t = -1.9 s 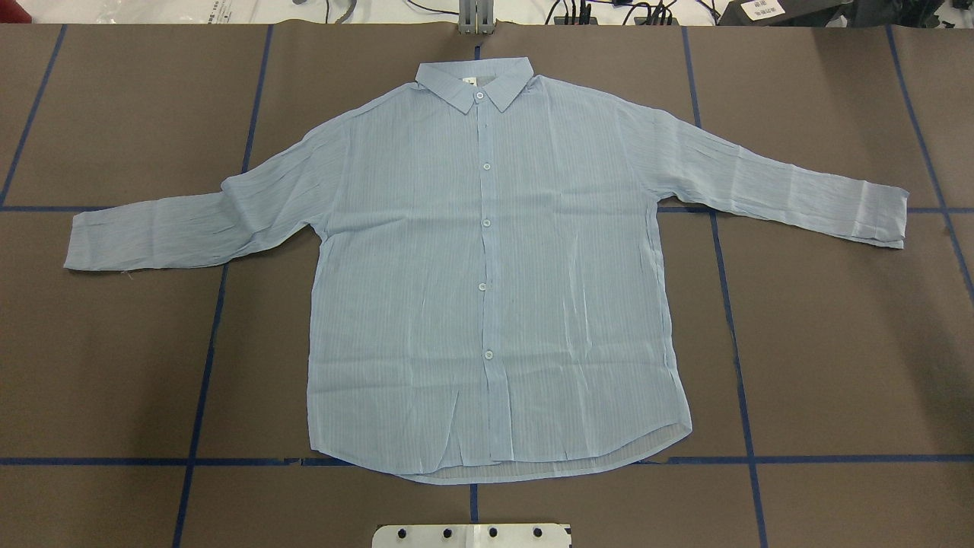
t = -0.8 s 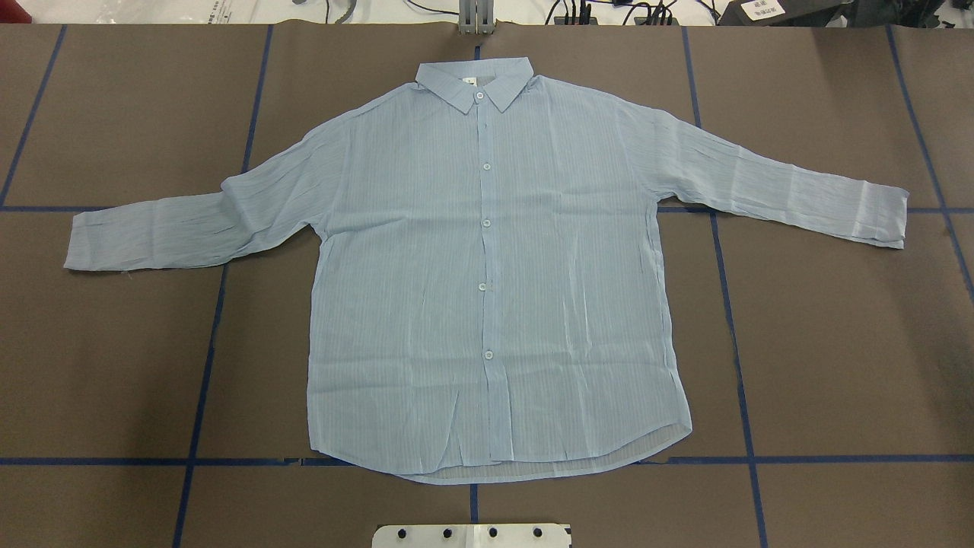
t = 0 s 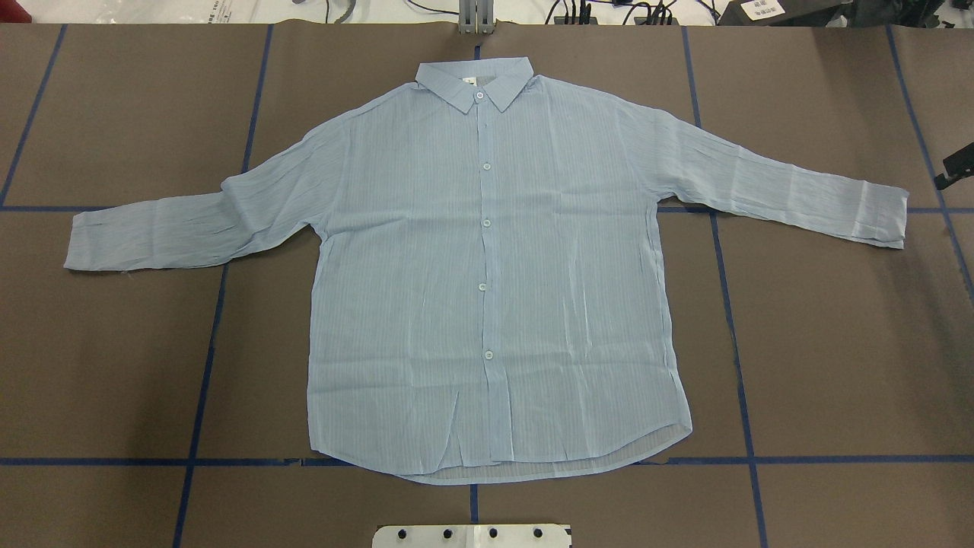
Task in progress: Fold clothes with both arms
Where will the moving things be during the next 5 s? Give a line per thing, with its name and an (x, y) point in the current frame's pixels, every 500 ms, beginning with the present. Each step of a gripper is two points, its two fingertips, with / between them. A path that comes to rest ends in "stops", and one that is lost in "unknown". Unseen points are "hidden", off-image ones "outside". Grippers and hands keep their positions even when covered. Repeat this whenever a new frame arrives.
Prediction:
light blue shirt: (492, 259) (492, 259) (492, 259) (492, 259) (492, 259) (493, 259) (490, 259) (477, 262) (464, 265) stops
robot's right gripper: (938, 186)/outside (883, 174)/(932, 169) (879, 183)/(927, 179) (875, 182)/(921, 184) (879, 186)/(920, 189) (893, 191)/(896, 191) (843, 168)/(843, 168) (680, 174)/(680, 174) (531, 145)/(531, 146) (436, 146)/(437, 147) (412, 153)/(413, 154)

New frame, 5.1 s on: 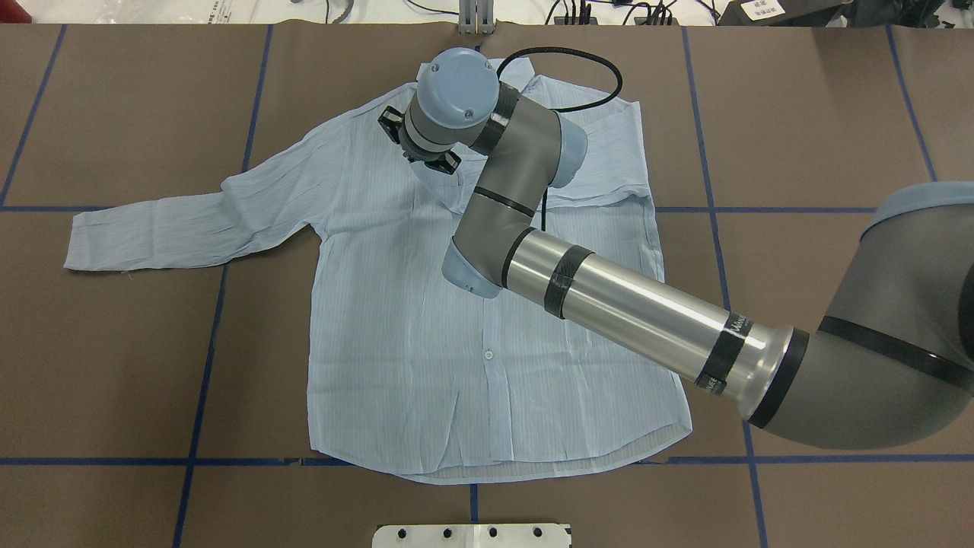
light blue shirt: (458, 268) (458, 268) (458, 268) (458, 268) (458, 268) (460, 268) (466, 268) (476, 270) (491, 276) stops
robot's left gripper: outside outside outside/(31, 202) (46, 230)/(91, 232) (40, 253)/(82, 254) (62, 265)/(99, 265) (100, 254)/(102, 253) (249, 216)/(252, 215) (448, 205)/(450, 204) (525, 177)/(527, 175) (518, 173)/(520, 171)
robot's right gripper: (408, 153)/(413, 157) (365, 154)/(399, 181) (376, 151)/(420, 189) (448, 165)/(493, 201) (458, 167)/(504, 203) (460, 167)/(506, 203) (461, 167)/(507, 203) (507, 175)/(553, 209) (559, 182)/(607, 211) (577, 188)/(624, 217) (582, 191)/(630, 219)

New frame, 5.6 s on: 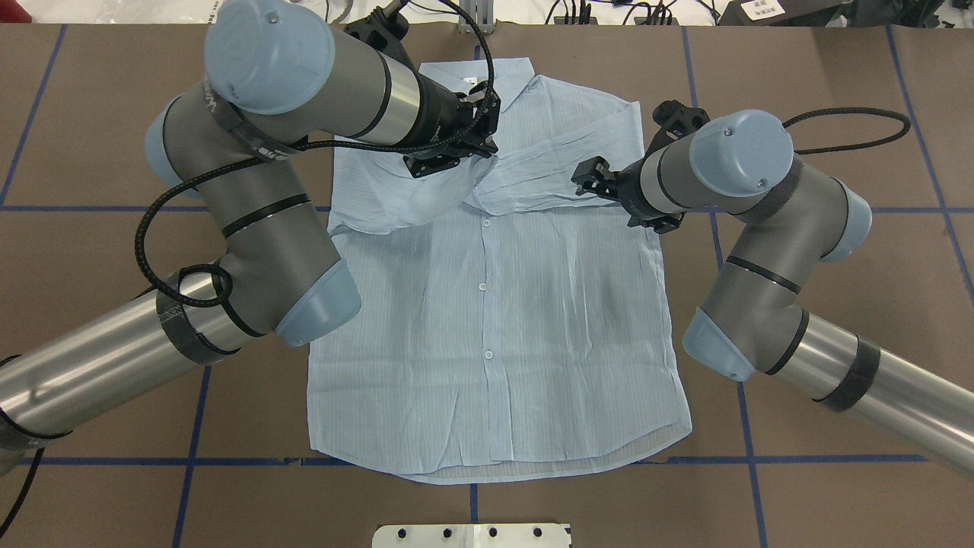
robot's left gripper: (489, 149)/(492, 147) (473, 111)/(476, 109) (499, 151)/(501, 149) (557, 214)/(559, 212) (582, 227)/(588, 222) (550, 241)/(600, 204) (441, 257)/(498, 230) (388, 247)/(446, 226) (384, 243)/(442, 221) stops
robot's right gripper: (582, 191)/(629, 219) (582, 188)/(629, 216) (586, 188)/(633, 217) (644, 200)/(694, 226) (692, 210)/(744, 232) (686, 223)/(737, 246) (653, 308)/(704, 335) (649, 387)/(698, 422) (662, 408)/(703, 442) (669, 414)/(694, 436) (682, 423)/(682, 423)

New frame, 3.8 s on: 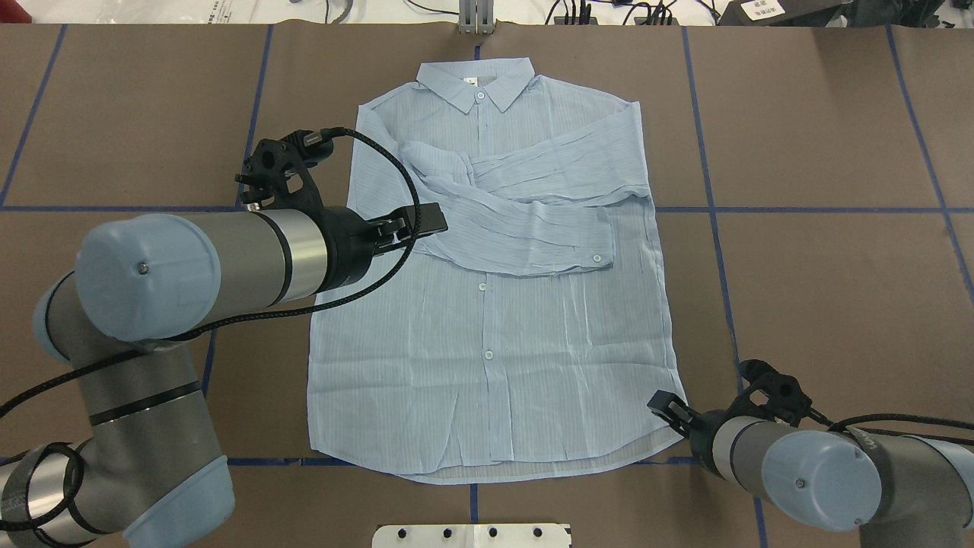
robot's left gripper: (384, 244)/(442, 222) (383, 242)/(441, 220) (381, 241)/(440, 218) (365, 276)/(422, 253) (312, 374)/(364, 354) (303, 431)/(338, 415) (311, 457)/(337, 445) (310, 457)/(336, 446) (311, 455)/(333, 446) (324, 446)/(324, 446) (323, 449)/(323, 449)
robot's right gripper: (657, 407)/(700, 442) (665, 410)/(702, 441) (679, 422)/(684, 426) (679, 422)/(679, 422) (680, 422)/(680, 422) (681, 420)/(681, 420) (681, 420)/(681, 420) (682, 419)/(682, 419) (685, 418)/(685, 419) (686, 419)/(686, 419) (703, 433)/(703, 433)

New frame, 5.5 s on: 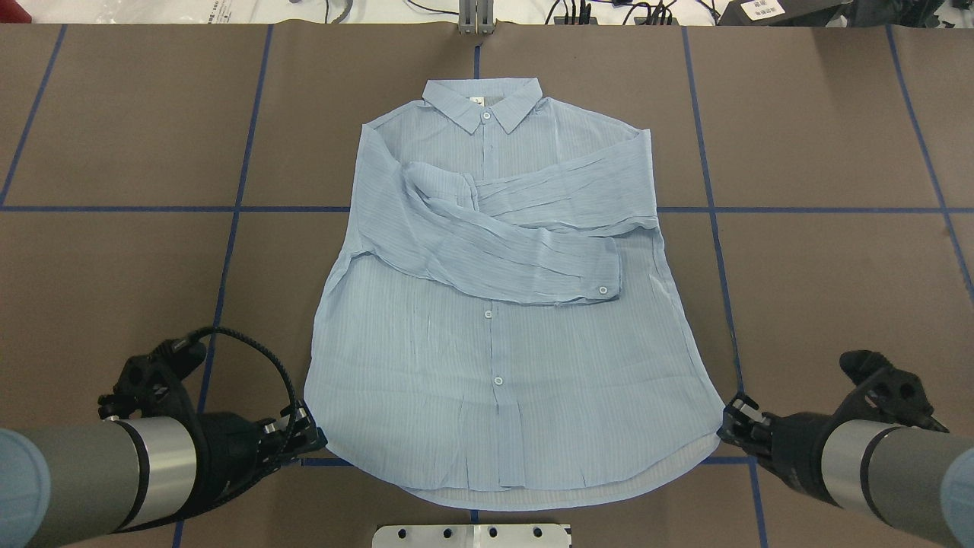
light blue shirt: (508, 312) (507, 251) (503, 222) (501, 201) (501, 195) stops
robot's left gripper: (322, 435)/(322, 435) (348, 275)/(348, 275) (337, 164)/(337, 164) (351, 126)/(351, 126) (359, 116)/(359, 116) (360, 116)/(360, 116) (332, 128)/(358, 116) (320, 131)/(356, 113) stops
robot's right gripper: (722, 432)/(722, 433) (706, 308)/(706, 309) (693, 201)/(693, 202) (675, 141)/(675, 141) (664, 124)/(664, 124) (663, 129)/(664, 129) (644, 110)/(668, 131) (655, 183)/(696, 219) (647, 232)/(683, 272) (647, 245)/(669, 273) (655, 258)/(656, 258)

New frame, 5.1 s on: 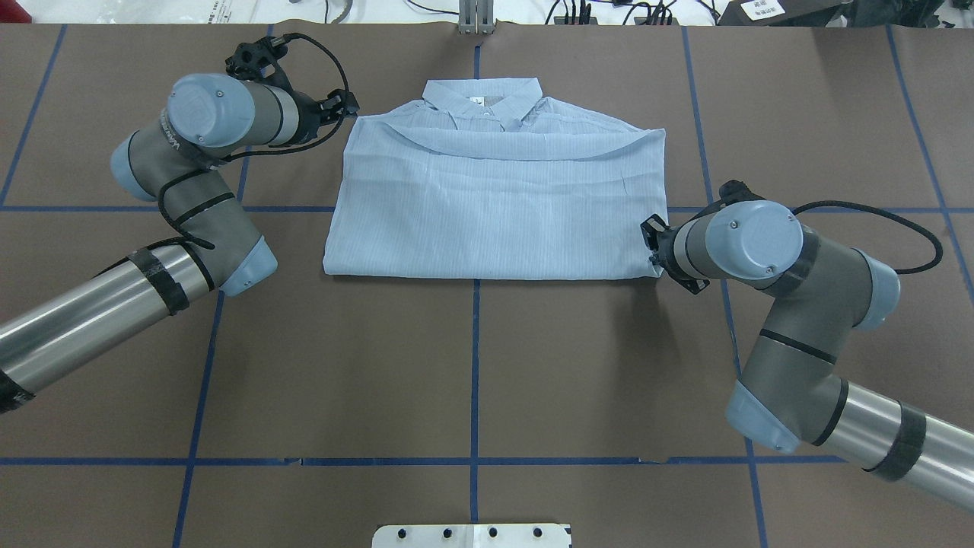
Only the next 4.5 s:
light blue shirt: (501, 189) (517, 208) (564, 322) (580, 370) (580, 370) (580, 370) (580, 370) (580, 370) (569, 356) (516, 302)
robot's left gripper: (317, 131)/(353, 112) (320, 130)/(357, 111) (326, 154)/(362, 132) (334, 238)/(370, 212) (355, 318)/(393, 289) (382, 339)/(418, 313) (391, 349)/(423, 327) (400, 343)/(416, 331) (399, 283)/(399, 283) (400, 157)/(400, 156)
robot's right gripper: (657, 258)/(657, 258) (666, 314)/(666, 314) (664, 492)/(664, 492) outside (635, 437)/(691, 496) (635, 326)/(684, 382) (639, 312)/(687, 367) stops

